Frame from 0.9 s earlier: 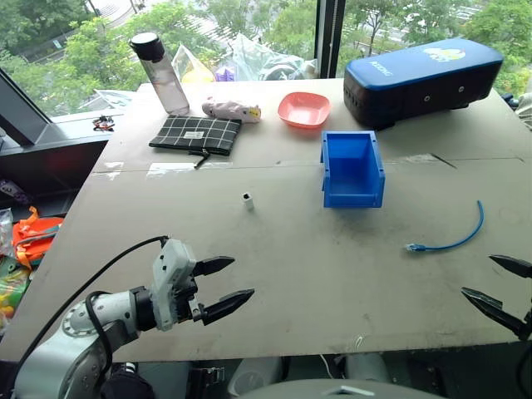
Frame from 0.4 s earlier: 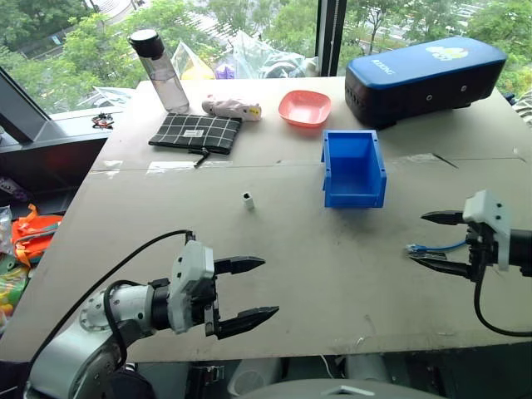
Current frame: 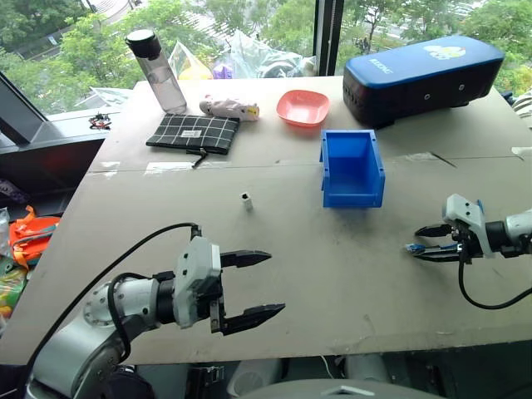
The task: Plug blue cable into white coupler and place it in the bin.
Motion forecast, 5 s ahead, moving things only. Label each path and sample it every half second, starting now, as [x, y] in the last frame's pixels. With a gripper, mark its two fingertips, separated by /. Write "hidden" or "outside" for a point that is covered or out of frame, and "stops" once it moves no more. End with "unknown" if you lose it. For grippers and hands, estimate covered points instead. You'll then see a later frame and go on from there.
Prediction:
blue ethernet cable: [454, 239] [432, 245] [366, 236] [372, 238] [375, 237] [385, 219] [383, 182] [390, 184] [388, 187] [386, 189] [381, 180]
white coupler: [248, 201] [243, 202] [237, 204] [247, 201] [247, 201] [247, 201] hidden hidden hidden [240, 203] [270, 215]
blue plastic bin: [352, 170] [347, 169] [342, 169] [352, 170] [352, 170] [351, 170] [346, 170] stops
left gripper: [272, 255]/[286, 305] [279, 240]/[294, 289] [270, 242]/[283, 286] [298, 224]/[312, 258] [322, 234]/[326, 242] [334, 235]/[337, 241] [332, 218]/[335, 221] [328, 216]/[331, 220] [291, 208]/[296, 215] [255, 200]/[262, 210] [270, 210]/[277, 223]
right gripper: [414, 233]/[412, 255] [385, 247]/[384, 257] [320, 239]/[319, 248] [369, 248]/[359, 274] [396, 262]/[378, 285] [366, 244]/[350, 258] [349, 204]/[343, 209] [344, 201]/[340, 206] [344, 205]/[340, 210] [344, 208]/[341, 213] [340, 210]/[336, 216]

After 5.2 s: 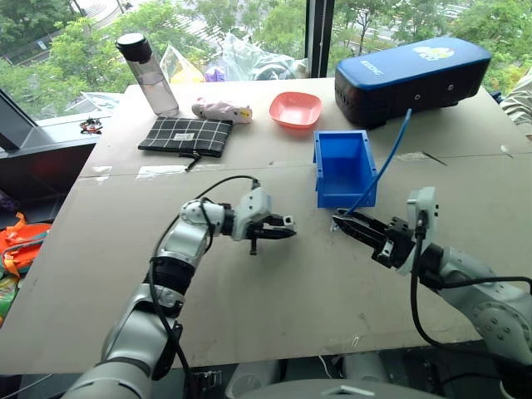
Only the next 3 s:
blue ethernet cable: [378, 173] [335, 179] [318, 177] [311, 179] [308, 182] [336, 156] [364, 130]
white coupler: [289, 224] [318, 237] [317, 238] [316, 240] [313, 243] [327, 208] [342, 174]
left gripper: [290, 219]/[297, 233] [318, 233]/[323, 248] [318, 233]/[322, 248] [317, 234]/[322, 249] [315, 236]/[321, 252] [300, 220]/[315, 242] [284, 204]/[309, 232]
right gripper: [337, 210]/[332, 217] [321, 221]/[318, 229] [312, 222]/[309, 231] [311, 224]/[309, 233] [309, 227]/[308, 237] [327, 190]/[324, 196] [344, 152]/[341, 155]

